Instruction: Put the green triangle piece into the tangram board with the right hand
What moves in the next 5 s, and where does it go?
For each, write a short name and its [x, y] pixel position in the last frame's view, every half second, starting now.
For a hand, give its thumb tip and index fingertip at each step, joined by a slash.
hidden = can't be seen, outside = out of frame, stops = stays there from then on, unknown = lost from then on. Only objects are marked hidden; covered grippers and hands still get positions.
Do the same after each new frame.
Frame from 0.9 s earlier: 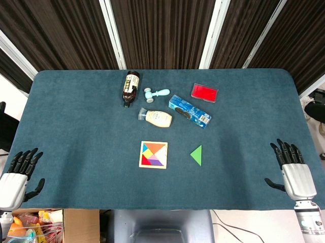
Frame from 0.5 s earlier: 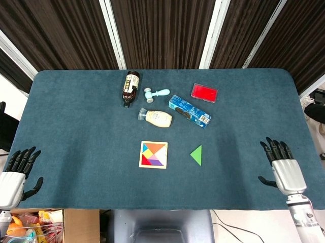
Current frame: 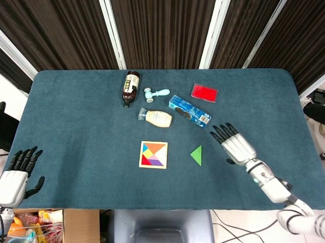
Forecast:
green triangle piece: [198, 155] [198, 155] [198, 155] [199, 156] [195, 155] [180, 150] [166, 151] [162, 153] stops
left robot hand: [43, 177]/[42, 151] [43, 176]/[42, 149] [39, 175]/[37, 148] [40, 176]/[38, 149] [40, 176]/[38, 149] [38, 177]/[35, 149] [35, 176]/[31, 148] stops
right robot hand: [227, 160]/[211, 132] [193, 145]/[190, 134] [190, 147]/[186, 136] [193, 147]/[188, 135] [190, 145]/[184, 132] [174, 139]/[167, 126] [159, 142]/[151, 129] [154, 144]/[147, 131] [153, 145]/[145, 132] [153, 147]/[145, 134] [153, 147]/[145, 135]

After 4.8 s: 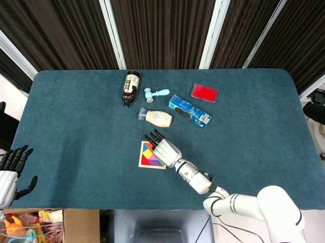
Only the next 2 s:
right robot hand: [153, 147]/[145, 135] [152, 148]/[145, 136] [151, 158]/[144, 146] [154, 163]/[147, 151] [157, 162]/[150, 151]

